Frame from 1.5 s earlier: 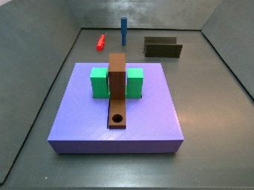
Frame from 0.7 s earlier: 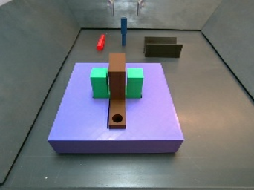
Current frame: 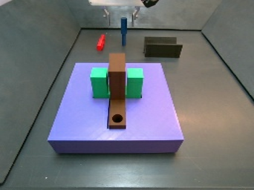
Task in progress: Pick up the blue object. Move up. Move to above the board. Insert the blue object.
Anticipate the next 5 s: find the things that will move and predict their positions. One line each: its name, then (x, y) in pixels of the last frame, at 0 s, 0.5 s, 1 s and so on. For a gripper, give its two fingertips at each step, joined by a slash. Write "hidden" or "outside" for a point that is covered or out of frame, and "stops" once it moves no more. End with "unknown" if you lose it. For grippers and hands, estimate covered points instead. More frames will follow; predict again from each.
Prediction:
blue hexagonal peg: (124, 31) (122, 31) (120, 31) (119, 31) (117, 31) hidden hidden hidden hidden hidden hidden
gripper: (132, 25)/(109, 24) (131, 26)/(109, 25) (125, 26)/(115, 26) (124, 26)/(114, 26) (123, 26)/(113, 26) (124, 22)/(113, 22) outside outside outside outside outside

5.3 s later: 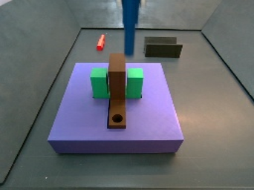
blue hexagonal peg: (130, 15) (131, 66) (123, 84) (117, 94) (117, 95) (117, 95) (118, 94) (118, 95) (119, 96) (119, 99) (119, 102)
gripper: (145, 1)/(116, 1) (147, 62)/(119, 61) (137, 79)/(112, 77) (128, 89)/(104, 87) (128, 91)/(104, 89) (129, 89)/(105, 88) (129, 88)/(105, 88) (131, 87)/(107, 87) (130, 89)/(106, 89) (132, 91)/(110, 92) (129, 97)/(107, 98)

